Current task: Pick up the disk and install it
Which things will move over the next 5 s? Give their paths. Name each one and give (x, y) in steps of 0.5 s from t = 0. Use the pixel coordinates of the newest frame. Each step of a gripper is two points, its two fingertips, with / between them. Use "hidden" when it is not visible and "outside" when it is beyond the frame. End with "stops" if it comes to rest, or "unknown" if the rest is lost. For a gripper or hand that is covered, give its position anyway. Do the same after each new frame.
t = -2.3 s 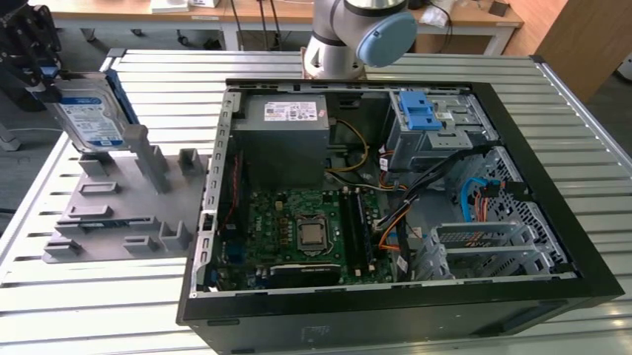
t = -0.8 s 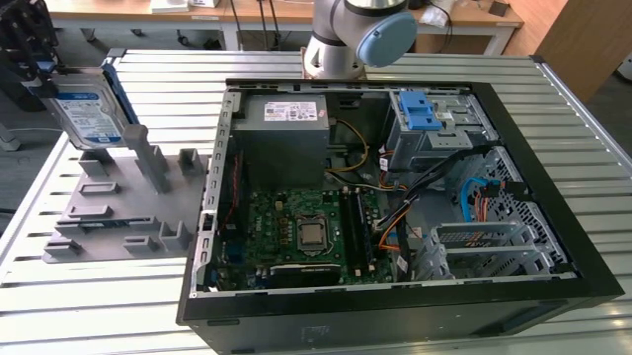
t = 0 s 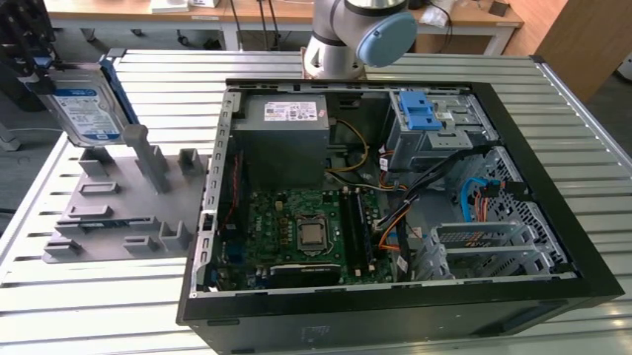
hard disk in blue caddy: (88, 105) (87, 102) (86, 100) (85, 98) (84, 96) (83, 94) (82, 92) (81, 90) (80, 87) (79, 85) (78, 83)
gripper: (56, 82)/(47, 94) (54, 79)/(45, 91) (52, 77)/(44, 89) (50, 74)/(42, 86) (49, 72)/(40, 84) (47, 70)/(39, 82) (46, 68)/(37, 80) (44, 66)/(35, 77) (43, 63)/(34, 75) (41, 60)/(32, 72) (39, 58)/(30, 70)

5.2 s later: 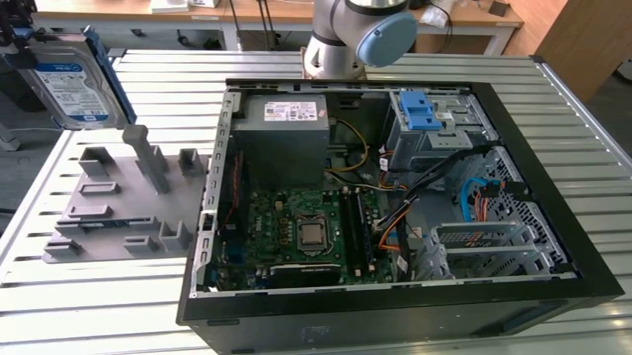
hard disk in blue caddy: (77, 82) (76, 80) (75, 77) (74, 75) (72, 72) (71, 70) (70, 67) (69, 65) (68, 62) stops
gripper: (38, 57)/(29, 69) (37, 54)/(27, 66) (35, 51)/(25, 63) (33, 48)/(23, 60) (31, 45)/(21, 57) (29, 42)/(19, 54) (27, 40)/(17, 51) (25, 37)/(14, 48) (23, 34)/(12, 46) stops

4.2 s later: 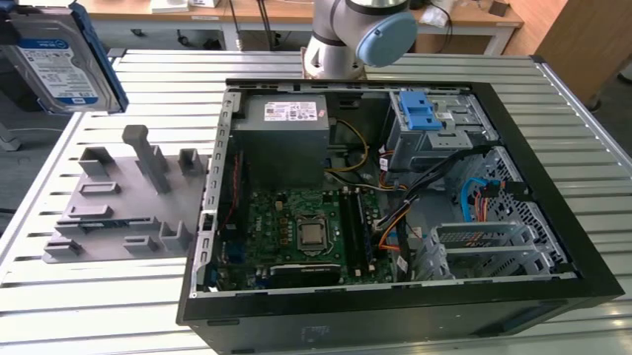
hard disk in blue caddy: (67, 61) (66, 60) (65, 58) (64, 57) (63, 56) (62, 54) (61, 53) (60, 49) (57, 46) (55, 42) (53, 37)
gripper: (22, 33)/(12, 45) (21, 31)/(11, 43) (20, 30)/(10, 42) (19, 28)/(8, 39) (18, 26)/(7, 38) (17, 25)/(6, 36) (16, 24)/(5, 35) (15, 22)/(4, 33) (12, 17)/(0, 29) (8, 11)/outside (4, 4)/outside

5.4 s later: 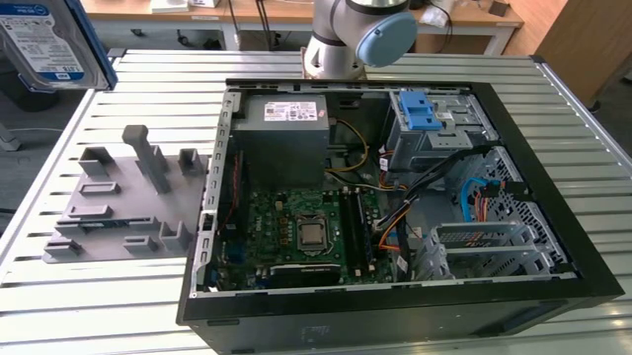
hard disk in blue caddy: (50, 32) (48, 26) (44, 19) (41, 13) (37, 7) (35, 3) (33, 0) (31, 3) stops

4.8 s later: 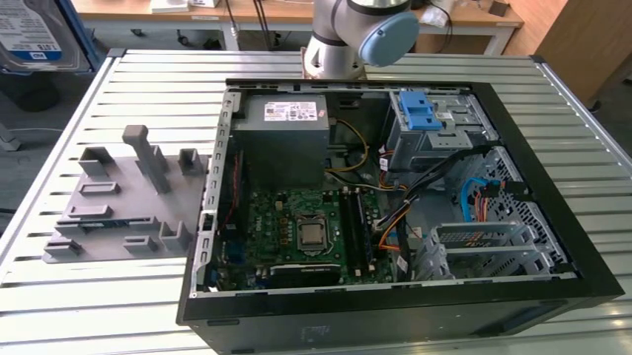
hard disk in blue caddy: (29, 7) (35, 7) (41, 7) (47, 7) (49, 9) (52, 11) (54, 12) (56, 14) (62, 17) (69, 21) (71, 27)

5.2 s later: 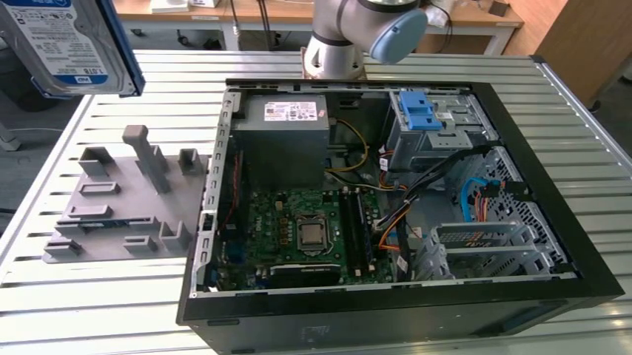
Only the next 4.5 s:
hard disk in blue caddy: (72, 30) (77, 33) (82, 37) (86, 40) (91, 44) (98, 48) (106, 52) (115, 56) (130, 57) (148, 57)
gripper: outside outside outside/(0, 8) outside/(14, 10) outside/(20, 14) (33, 5)/(19, 20) (34, 12)/(19, 27) (56, 14)/(42, 29) (81, 14)/(69, 30) (101, 15)/(90, 30)

